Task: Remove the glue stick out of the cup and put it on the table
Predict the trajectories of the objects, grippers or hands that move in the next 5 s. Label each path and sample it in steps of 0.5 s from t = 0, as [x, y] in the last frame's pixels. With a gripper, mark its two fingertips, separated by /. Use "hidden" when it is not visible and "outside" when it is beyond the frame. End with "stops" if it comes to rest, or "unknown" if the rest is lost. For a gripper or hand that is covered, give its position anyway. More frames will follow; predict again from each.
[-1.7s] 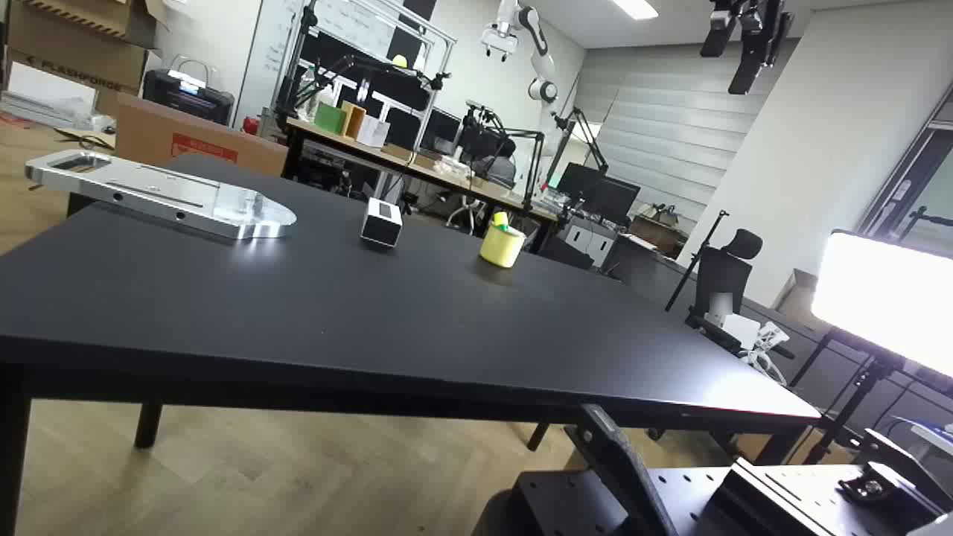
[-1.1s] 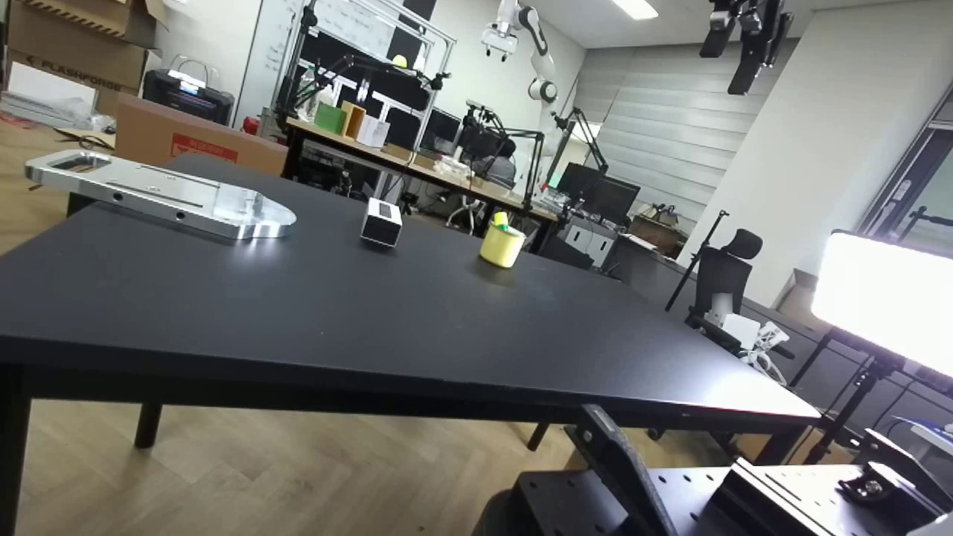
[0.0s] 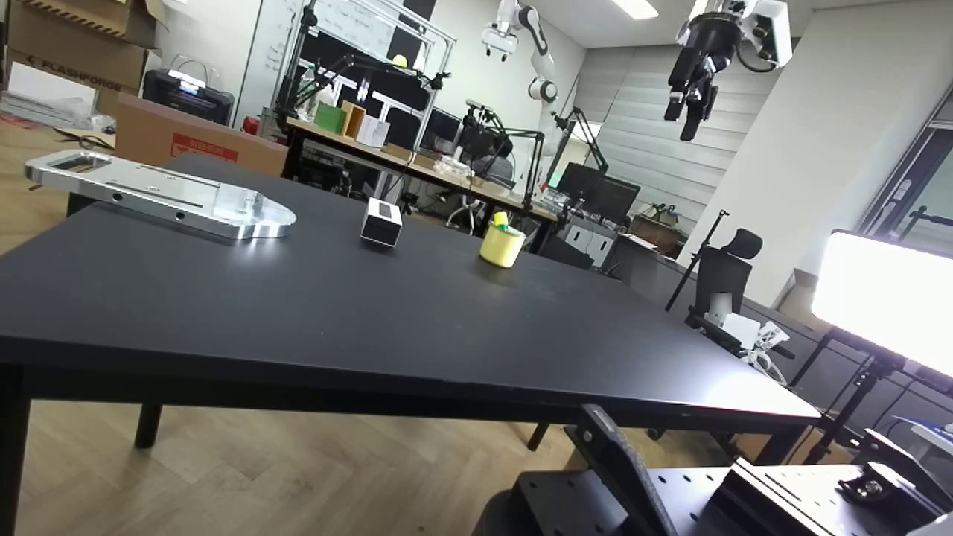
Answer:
gripper: [684, 139]/[670, 121] [680, 142]/[665, 124] [666, 147]/[650, 133] [626, 163]/[609, 157] [586, 172]/[569, 168] [587, 174]/[570, 170] [574, 189]/[556, 185] [546, 203]/[526, 200] [527, 199]/[504, 195] [518, 207]/[494, 204] [515, 213]/[491, 210]

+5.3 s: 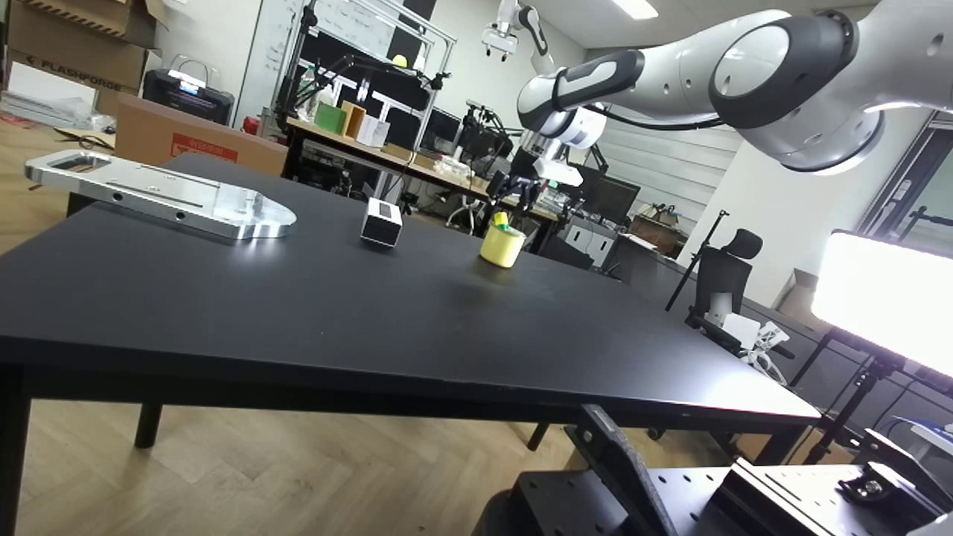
green and yellow glue stick: [502, 237] [502, 235] [504, 226] [507, 193] [492, 170] [485, 170] [481, 169] [457, 169] [435, 179] [439, 192] [442, 205]
gripper: [514, 215]/[490, 212] [505, 221]/[493, 219] [505, 212]/[496, 210] [508, 176]/[500, 175] [493, 152]/[486, 149] [487, 153]/[480, 151] [485, 152]/[477, 150] [461, 149]/[453, 148] [440, 159]/[433, 158] [438, 173]/[431, 172] [448, 189]/[442, 187]

